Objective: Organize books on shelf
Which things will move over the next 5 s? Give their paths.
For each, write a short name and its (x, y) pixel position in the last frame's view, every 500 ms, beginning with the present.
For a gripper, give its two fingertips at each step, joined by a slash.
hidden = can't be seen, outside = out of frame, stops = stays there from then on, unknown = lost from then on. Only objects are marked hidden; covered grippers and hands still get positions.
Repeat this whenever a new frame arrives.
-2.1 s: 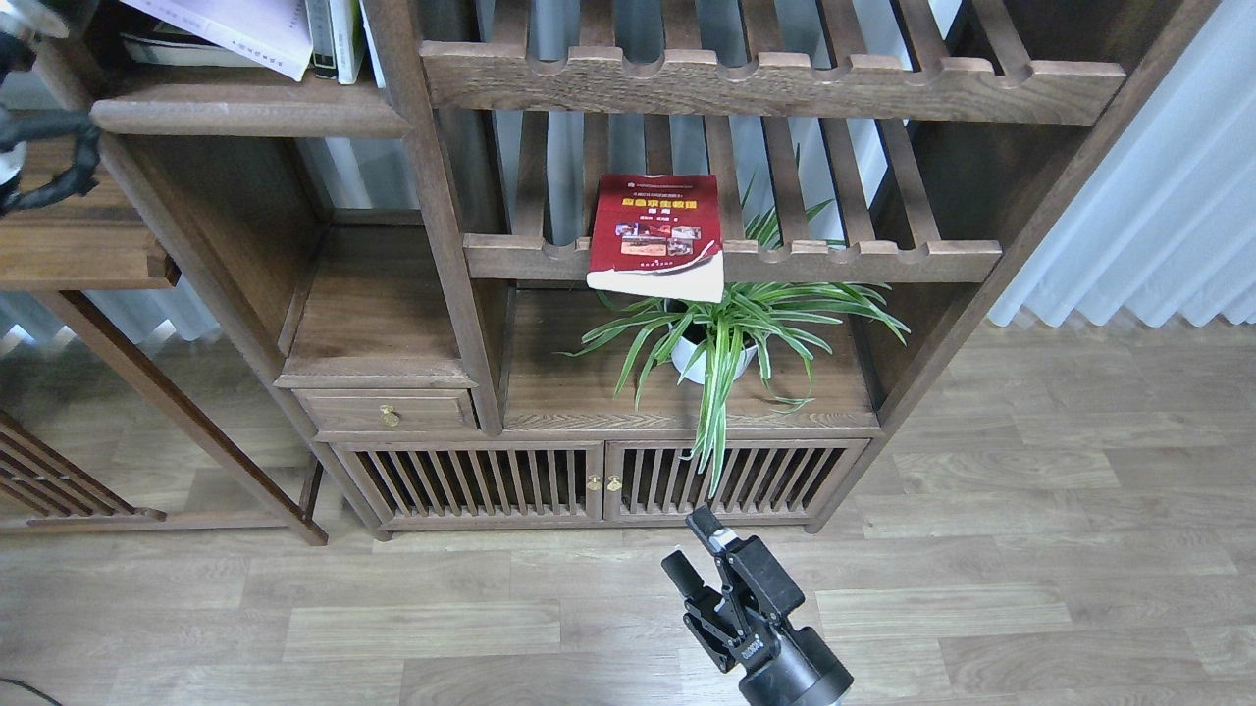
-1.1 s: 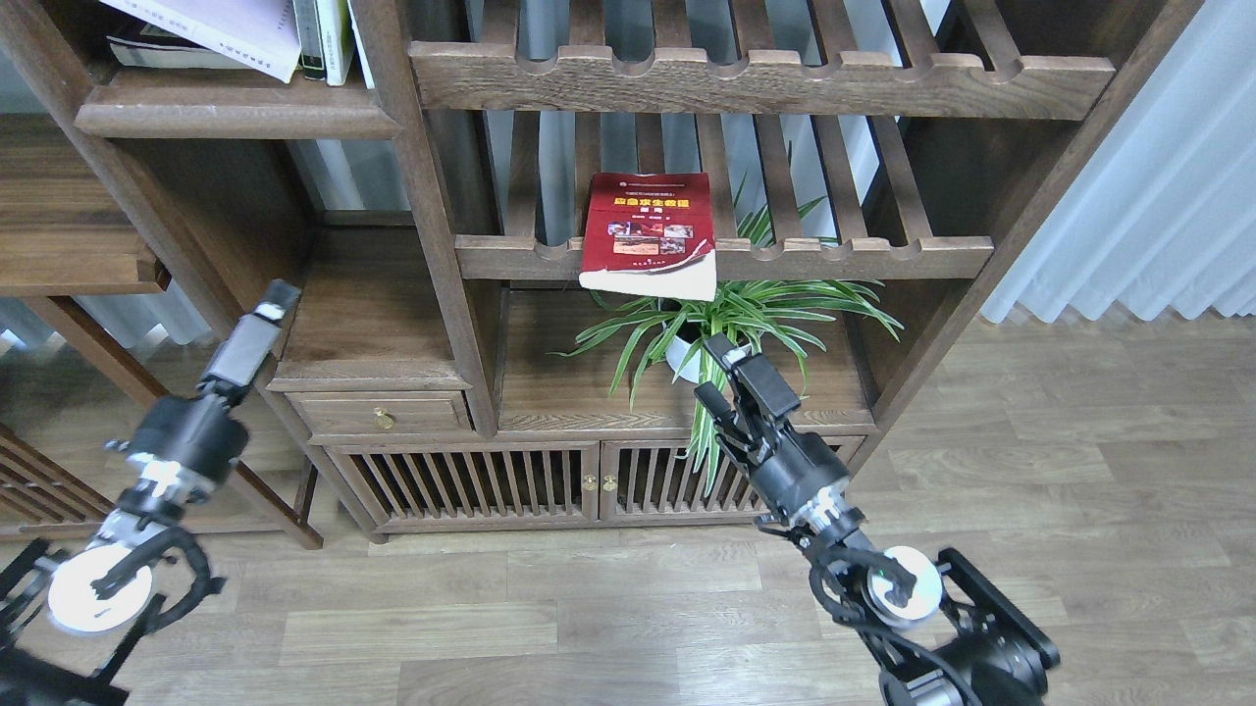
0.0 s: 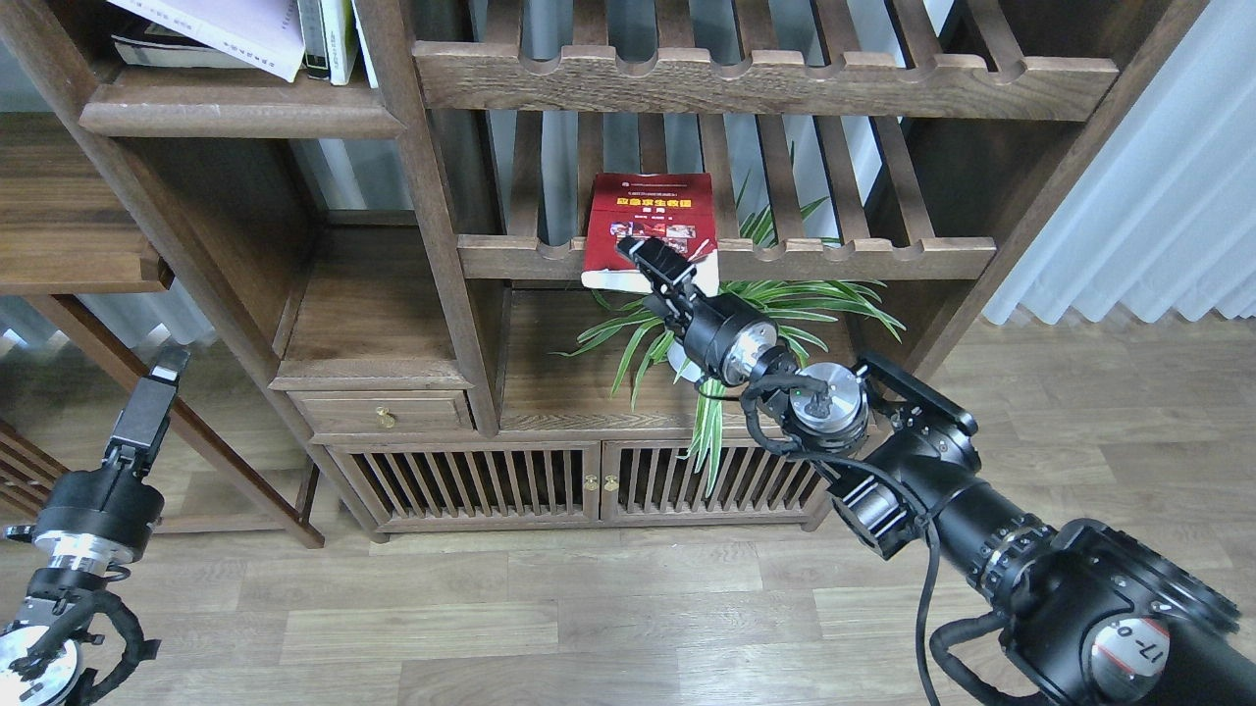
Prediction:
red book: (652, 233) (652, 233) (652, 233) (651, 233) (641, 225) (569, 289) (571, 365) (572, 436) (562, 447) (551, 458) (520, 423)
robot's left gripper: (127, 345)/(229, 380) (126, 336)/(228, 373) (116, 335)/(220, 370) (94, 332)/(202, 366) (94, 336)/(201, 370) (146, 372)/(242, 406) (264, 367)/(347, 401) (360, 370)/(432, 415) (472, 408)/(531, 449) (513, 425)/(536, 440) (509, 428)/(512, 430)
robot's right gripper: (664, 260)/(607, 312) (685, 264)/(629, 313) (690, 254)/(646, 290) (673, 269)/(658, 281) (663, 268)/(658, 272) (583, 342)/(577, 347) (594, 439)/(586, 448) (603, 485)/(596, 494) (590, 495)/(583, 504) (582, 499)/(575, 510) (607, 490)/(559, 567)

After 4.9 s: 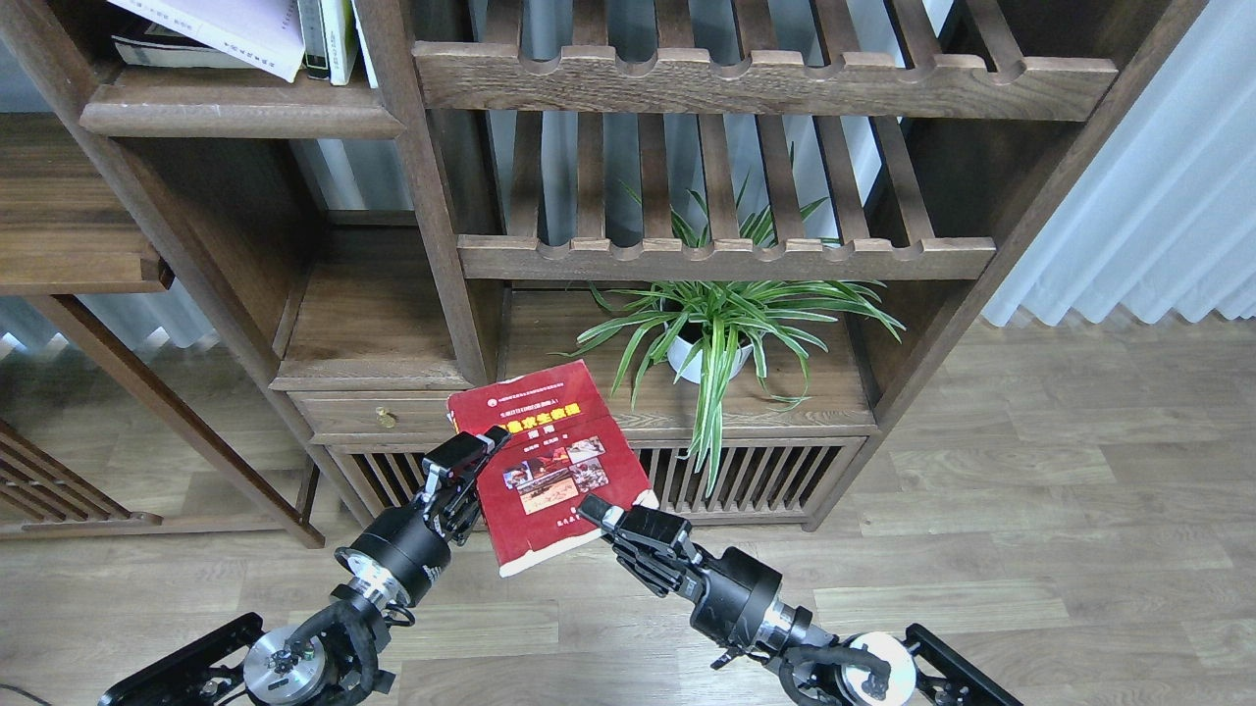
red book: (547, 465) (425, 276) (297, 93) (152, 39) (169, 4) hidden hidden hidden (245, 14) (235, 18) hidden
robot's left gripper: (514, 431)/(517, 433) (394, 308)/(398, 310) outside outside outside outside outside outside outside outside outside
robot's right gripper: (603, 485)/(563, 544) (605, 497)/(560, 578) (613, 496)/(567, 575) (616, 493)/(570, 571) (616, 491)/(570, 569) (616, 490)/(570, 568) (624, 462)/(576, 537) stops

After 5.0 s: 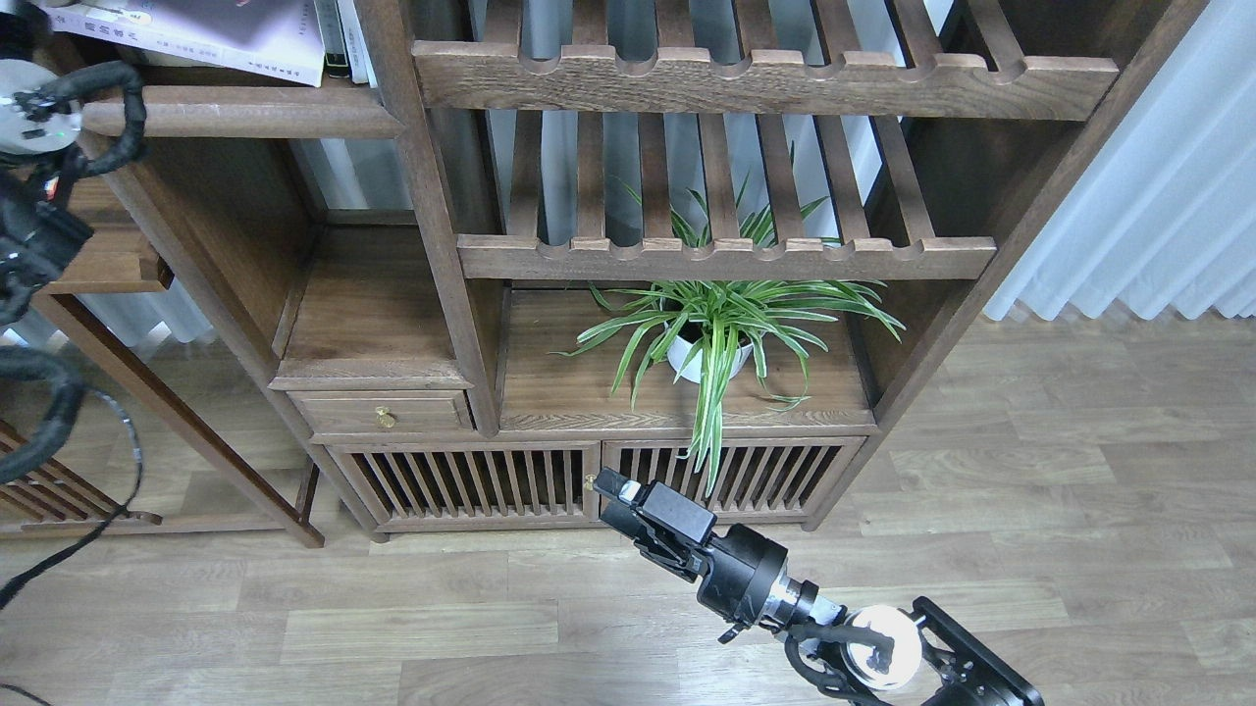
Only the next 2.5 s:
red book: hidden (300, 4) (286, 12) (276, 16) (250, 27) (232, 35)

